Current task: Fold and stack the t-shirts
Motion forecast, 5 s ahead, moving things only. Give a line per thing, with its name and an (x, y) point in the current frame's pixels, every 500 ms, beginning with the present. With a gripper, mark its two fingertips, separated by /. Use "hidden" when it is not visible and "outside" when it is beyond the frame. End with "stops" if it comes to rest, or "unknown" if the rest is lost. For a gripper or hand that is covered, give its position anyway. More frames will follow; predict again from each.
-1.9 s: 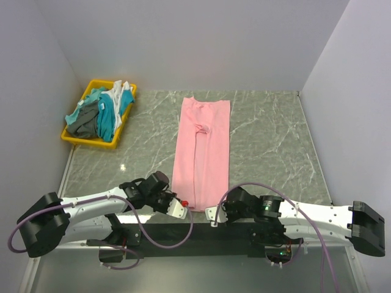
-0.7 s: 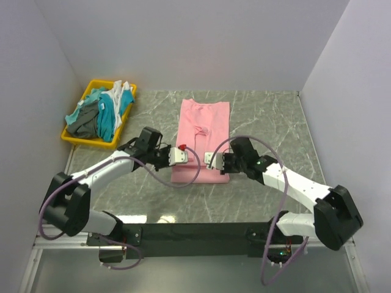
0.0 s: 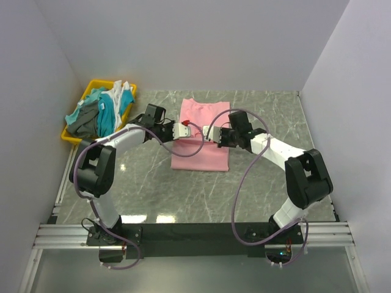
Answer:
pink t-shirt: (202, 136) (202, 136) (202, 136) (202, 136) (202, 136) (202, 139) (199, 152) (198, 161) (196, 154) (196, 143) (197, 145)
robot's left gripper: (176, 138)/(176, 138) (178, 135)/(178, 136) (171, 123)/(174, 133) (175, 154)/(176, 165) (176, 159)/(177, 169) (176, 164)/(176, 164) (174, 173)/(174, 174) (169, 187)/(169, 188) (170, 139)/(170, 139) (176, 124)/(176, 125) (170, 126)/(177, 137)
robot's right gripper: (222, 139)/(222, 139) (225, 139)/(225, 139) (227, 133)/(229, 125) (221, 168)/(223, 158) (221, 174)/(222, 165) (223, 170)/(223, 170) (226, 172)/(226, 172) (228, 180)/(228, 180) (225, 145)/(225, 145) (222, 131)/(222, 131) (223, 132)/(227, 124)

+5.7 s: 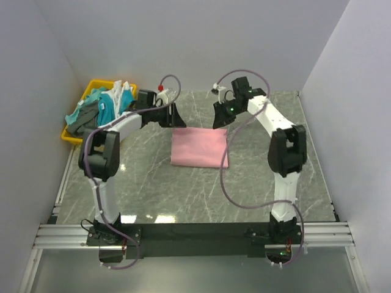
pink t-shirt: (199, 147) (198, 145) (197, 143) (196, 143) (196, 143) (196, 143) (233, 135) (271, 130) (275, 129) (277, 124) (281, 112)
robot's left gripper: (180, 126)/(186, 125) (174, 127)/(178, 125) (188, 146)/(191, 145) (179, 159)/(182, 156) (156, 138)/(166, 139) (128, 139)/(145, 138) stops
robot's right gripper: (213, 128)/(214, 127) (215, 129)/(216, 129) (208, 144)/(209, 144) (209, 157)/(210, 158) (199, 133)/(210, 130) (188, 159)/(200, 155) (231, 147)/(242, 145) (269, 144)/(279, 141) (272, 133)/(283, 133) (271, 136)/(278, 137) (275, 124)/(280, 123)

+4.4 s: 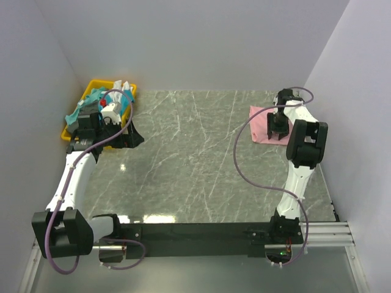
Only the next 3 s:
pink t-shirt: (276, 126) (280, 114) (283, 107) stops
robot's left gripper: (126, 138)/(143, 139) (126, 139)/(143, 139) (126, 138)/(143, 137) (126, 137)/(143, 137) (122, 127)/(140, 127) (120, 152)/(139, 153) (123, 154)/(142, 158)
robot's right gripper: (270, 138)/(278, 139) (275, 125)/(279, 125) (279, 117)/(285, 117) (274, 113)/(285, 112) (277, 87)/(294, 84) (259, 162)/(276, 160) (251, 166)/(268, 163)

